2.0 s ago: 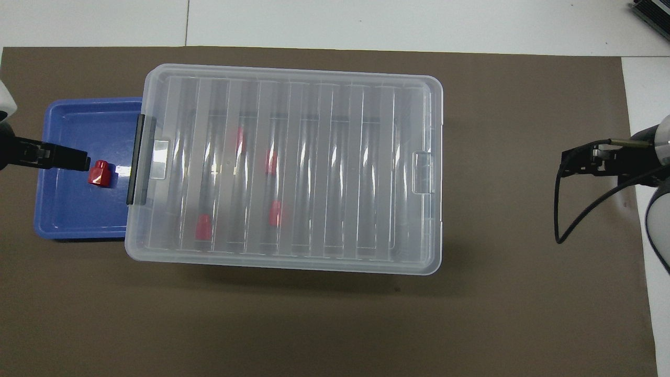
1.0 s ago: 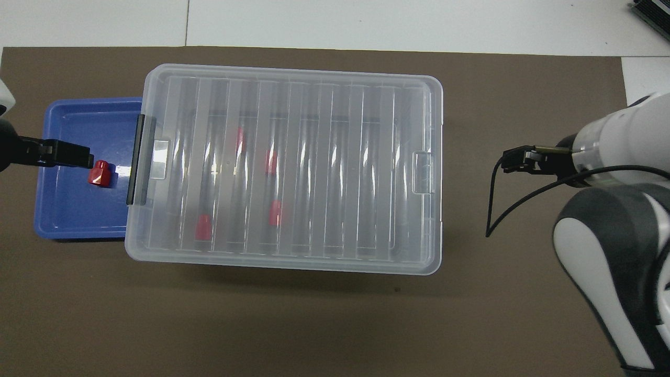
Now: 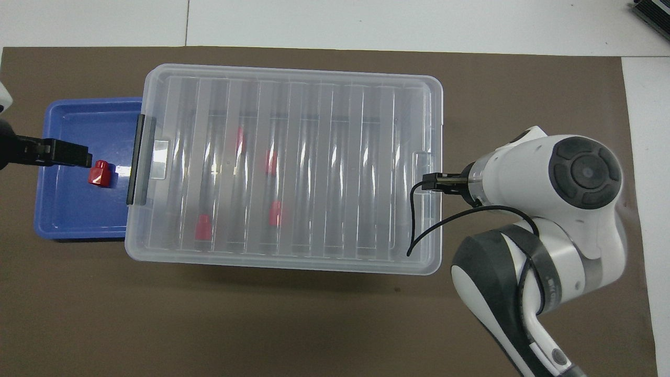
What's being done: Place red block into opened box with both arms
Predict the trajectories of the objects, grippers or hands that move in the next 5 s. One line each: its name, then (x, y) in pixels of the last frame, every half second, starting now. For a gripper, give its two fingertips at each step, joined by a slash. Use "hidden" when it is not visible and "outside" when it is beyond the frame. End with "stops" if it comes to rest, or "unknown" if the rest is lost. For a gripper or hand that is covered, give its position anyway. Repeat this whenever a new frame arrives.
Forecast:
clear plastic box lid: (289, 167) (292, 167) (319, 168) (346, 169) (375, 170) (394, 171) (405, 171) stops
red block: (100, 174) (100, 174) (100, 174) (100, 174) (100, 174) (100, 174) (102, 174) (85, 163) (98, 151) (168, 148) (190, 152)
robot's left gripper: (83, 159)/(24, 157) (82, 158)/(24, 157) (79, 145)/(27, 146) (101, 161)/(60, 161) (108, 175)/(69, 175) (111, 177)/(77, 177) (105, 177)/(89, 177) (94, 170)/(79, 170) (79, 153)/(60, 155) (175, 148)/(158, 151) (206, 160)/(191, 162)
robot's right gripper: (474, 192)/(430, 189) (480, 200)/(436, 196) (510, 205)/(466, 204) (547, 200)/(504, 205) (579, 198)/(536, 206) (585, 198)/(542, 206) (590, 199)/(547, 206) (595, 196)/(551, 203) (608, 177)/(559, 179) (617, 166)/(561, 163) (633, 164)/(574, 155)

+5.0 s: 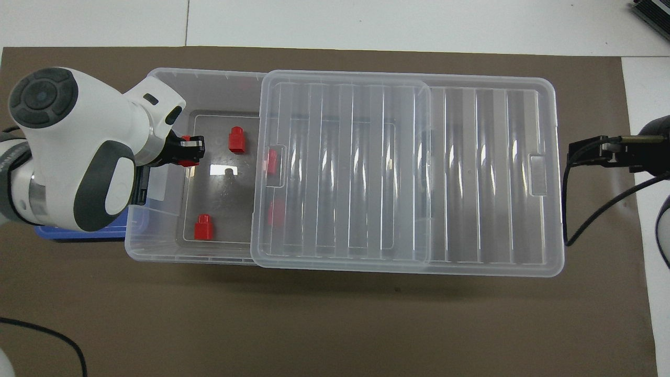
clear plastic box lid: (408, 171) (408, 171) (408, 171) (408, 171) (408, 171) (408, 171) (408, 171) (397, 170) (366, 170) (323, 168) (302, 168)
red block: (187, 151) (227, 162) stops
robot's left gripper: (203, 159)/(189, 161) (230, 165)/(216, 167) (233, 167)/(220, 169) (236, 167)/(209, 171) (198, 157)/(157, 163) (55, 148)/outside (52, 152)/outside (49, 156)/outside (87, 168)/(29, 160) stops
robot's right gripper: (633, 164)/(574, 156) (625, 170)/(567, 161) (623, 185)/(565, 178) (622, 188)/(564, 180) (614, 175)/(567, 171) (600, 179)/(598, 179) (583, 181)/(582, 181) (560, 183)/(559, 183) (521, 187)/(520, 187) (476, 197)/(476, 197) (453, 199)/(453, 199)

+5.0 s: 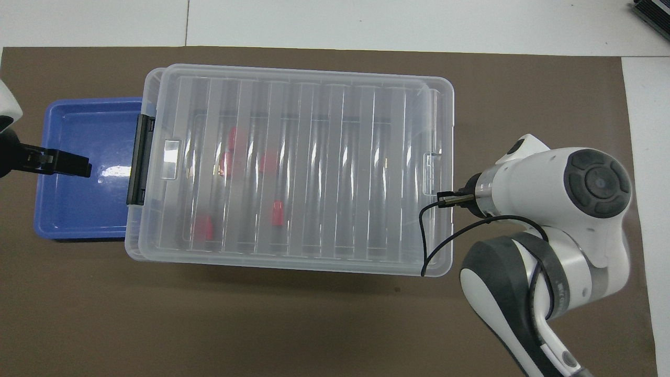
robot's right gripper: (453, 199)/(452, 199) (450, 198)/(450, 198) (446, 197)/(445, 197) (447, 196)/(447, 196) (504, 196)/(504, 196) (558, 175)/(558, 174) (580, 164)/(567, 162) (606, 167)/(551, 162) (609, 167)/(552, 161) (627, 169)/(568, 161) (647, 176)/(586, 169)

